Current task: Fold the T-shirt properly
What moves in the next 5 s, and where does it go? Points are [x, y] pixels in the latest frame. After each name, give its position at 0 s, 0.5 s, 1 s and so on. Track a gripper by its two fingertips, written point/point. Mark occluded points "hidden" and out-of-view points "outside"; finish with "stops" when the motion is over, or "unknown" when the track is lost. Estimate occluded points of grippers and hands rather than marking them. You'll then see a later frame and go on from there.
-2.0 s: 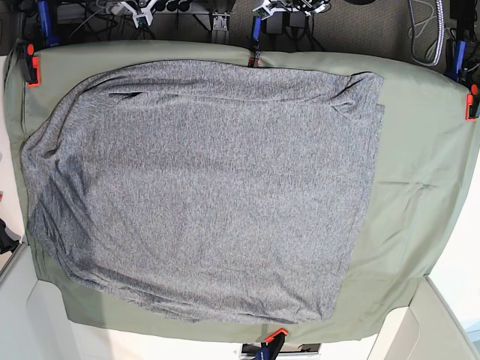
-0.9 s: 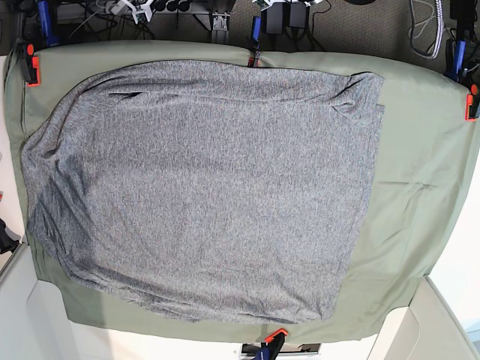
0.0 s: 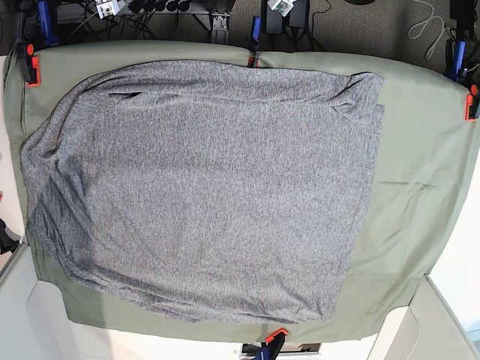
grey long-sleeved T-shirt: [204, 187] [204, 187] [204, 187] [204, 187] [204, 187] [204, 187] [204, 187] [205, 188] [202, 202] stops
robot's left gripper: outside [316, 13]/[298, 4] [364, 52]/[339, 41] [377, 78]/[352, 65] [393, 90]/[371, 83] [365, 89]/[343, 80] [356, 84]/[354, 83] [398, 97]/[397, 96] [395, 139]/[393, 138] [385, 135]/[371, 130] [386, 113]/[373, 110]
robot's right gripper: outside [108, 18]/[98, 21] [80, 66]/[55, 68] [77, 92]/[54, 88] [78, 100]/[56, 95] [77, 104]/[56, 98] [66, 99]/[66, 99] [55, 111]/[55, 111] [53, 142]/[52, 142] [54, 137]/[54, 137] [66, 138]/[51, 134]

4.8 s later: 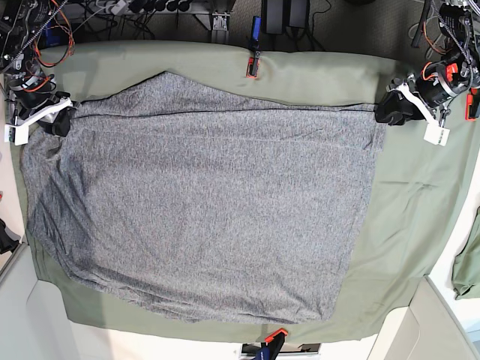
grey long-sleeved T-shirt: [201, 202] [201, 202] [201, 202] [201, 202] [201, 204] [201, 212] [200, 221] [200, 227] [198, 236] stops
robot's left gripper: [387, 121]/[375, 118] [379, 112]/[366, 109] [378, 111]/[365, 108] [380, 114]/[363, 110] [373, 115]/[357, 111] [376, 117]/[375, 116] [403, 146]/[401, 146] [393, 173]/[391, 172] [371, 208]/[369, 207] [370, 207]/[360, 204] [391, 203]/[382, 202]
robot's right gripper: [61, 137]/[54, 135] [68, 134]/[53, 130] [45, 127]/[30, 121] [55, 131]/[39, 127] [62, 128]/[47, 122] [55, 131]/[54, 131] [41, 160]/[40, 160] [47, 178]/[47, 178] [37, 194]/[37, 194] [45, 199]/[34, 191] [42, 185]/[28, 178]

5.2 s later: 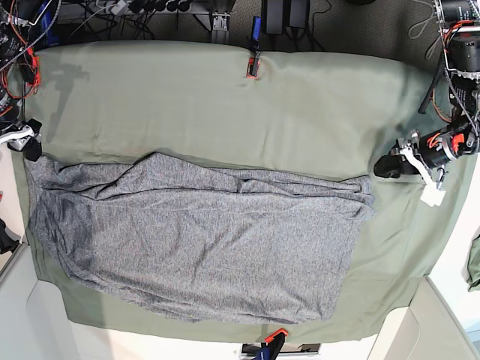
grey long-sleeved T-shirt: [197, 236] [197, 236] [197, 236] [197, 236] [197, 236] [198, 235] [207, 229] [223, 213] [227, 198] [228, 193] [232, 186]
robot's left gripper: [385, 174]/[375, 172] [370, 171]/[360, 170] [374, 173]/[360, 171] [361, 181]/[346, 179] [355, 202]/[340, 202] [343, 206]/[341, 206] [380, 197]/[378, 197] [416, 150]/[414, 150] [415, 142]/[414, 141] [414, 134]/[413, 133] [434, 126]/[433, 125]
robot's right gripper: [34, 163]/[20, 155] [34, 164]/[21, 154] [44, 180]/[31, 169] [44, 180]/[31, 169] [46, 179]/[33, 168] [44, 173]/[43, 172] [33, 168]/[32, 167] [41, 139]/[40, 139] [42, 127]/[41, 126] [47, 117]/[44, 116] [48, 108]/[47, 107]

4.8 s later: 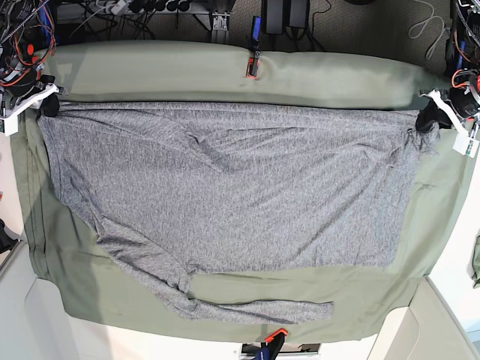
grey long-sleeved T-shirt: [228, 190] [237, 182] [245, 179] [248, 176] stops
robot's left gripper: [420, 129]/[418, 128] [434, 123]/[432, 123] [436, 123]/[432, 122] [441, 118]/[428, 118] [472, 137]/[454, 140] [457, 178]/[436, 175] [436, 224]/[415, 225] [413, 223]/[392, 229] [396, 226]/[376, 228] [393, 226]/[377, 228] [412, 237]/[396, 240]
robot's right gripper: [48, 115]/[45, 114] [49, 101]/[48, 100] [52, 101]/[47, 100] [50, 110]/[38, 107] [48, 162]/[33, 159] [83, 225]/[68, 222] [106, 210]/[92, 207] [107, 210]/[93, 208] [108, 213]/[94, 210] [131, 218]/[116, 215] [130, 218]/[115, 216]

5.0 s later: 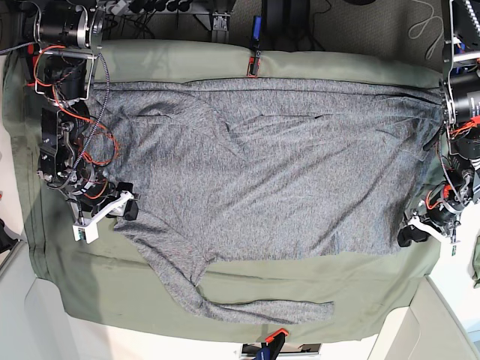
grey long-sleeved T-shirt: [250, 175] [250, 175] [250, 175] [250, 175] [249, 172] [247, 162] [245, 150] [244, 144] stops
robot's left gripper: [412, 237]/[396, 240] [410, 235]/[393, 238] [396, 233]/[382, 236] [388, 243]/[387, 243] [394, 240]/[392, 239] [412, 217]/[411, 217] [420, 195]/[419, 195] [418, 172]/[417, 172] [422, 173]/[413, 170] [424, 169]/[408, 164] [424, 170]/[408, 165]
robot's right gripper: [130, 218]/[115, 216] [130, 217]/[115, 215] [130, 216]/[115, 214] [124, 213]/[123, 213] [115, 208]/[114, 208] [92, 186]/[92, 186] [79, 174]/[78, 174] [83, 151]/[82, 151] [88, 168]/[74, 166] [122, 226]/[106, 223] [173, 225]/[152, 225]

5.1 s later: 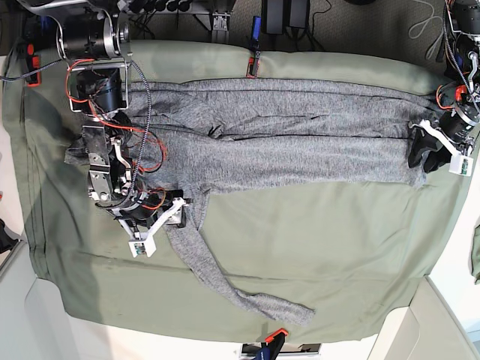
grey long-sleeved T-shirt: [243, 143] [245, 142] [248, 136] [248, 134] [248, 134] [248, 134] [250, 133] [253, 128] stops
robot's left gripper: [424, 170]/[408, 165] [424, 169]/[408, 165] [423, 165]/[407, 160] [422, 175]/[407, 171] [421, 173]/[405, 170] [420, 171]/[404, 168] [420, 173]/[405, 171] [411, 178]/[397, 175] [324, 211]/[303, 199] [277, 218]/[256, 210] [239, 208]/[220, 199]
robot's right gripper: [179, 224]/[157, 225] [204, 220]/[202, 220] [203, 151]/[201, 152] [198, 156]/[176, 167] [201, 222]/[177, 224] [227, 211]/[205, 214] [250, 202]/[248, 203] [277, 144]/[268, 151] [234, 183]/[204, 197] [129, 184]/[100, 187] [105, 180]/[77, 181]

